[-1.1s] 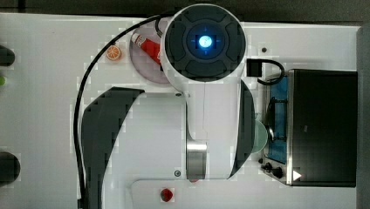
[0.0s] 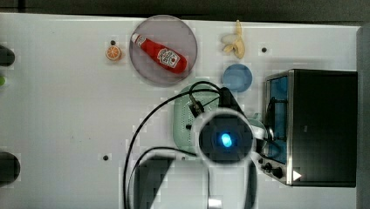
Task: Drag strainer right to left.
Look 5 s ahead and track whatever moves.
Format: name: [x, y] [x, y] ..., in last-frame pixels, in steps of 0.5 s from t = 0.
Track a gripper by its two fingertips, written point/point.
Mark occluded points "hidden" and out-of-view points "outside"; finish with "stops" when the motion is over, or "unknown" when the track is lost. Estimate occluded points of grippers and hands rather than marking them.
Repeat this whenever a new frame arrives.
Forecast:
green oval strainer: [198, 120] [198, 120] [198, 120] [195, 121] [186, 122] [169, 123] [145, 127] [122, 125] [105, 121] [89, 120] hidden
gripper: [215, 144]/[198, 115] [199, 149]/[193, 124] [190, 137]/[185, 113] [180, 142]/[178, 119] [172, 142]/[171, 119] [153, 140]/[153, 117] [126, 146]/[126, 123] [102, 141]/[103, 118] [87, 138]/[87, 115] [71, 137]/[72, 114] [62, 139]/[63, 116]

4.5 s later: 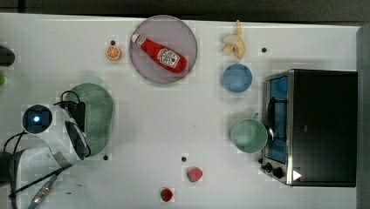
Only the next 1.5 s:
gripper: [72, 137]/[73, 114] [62, 139]/[63, 116] [75, 142]/[73, 118] [112, 105]/[95, 70]

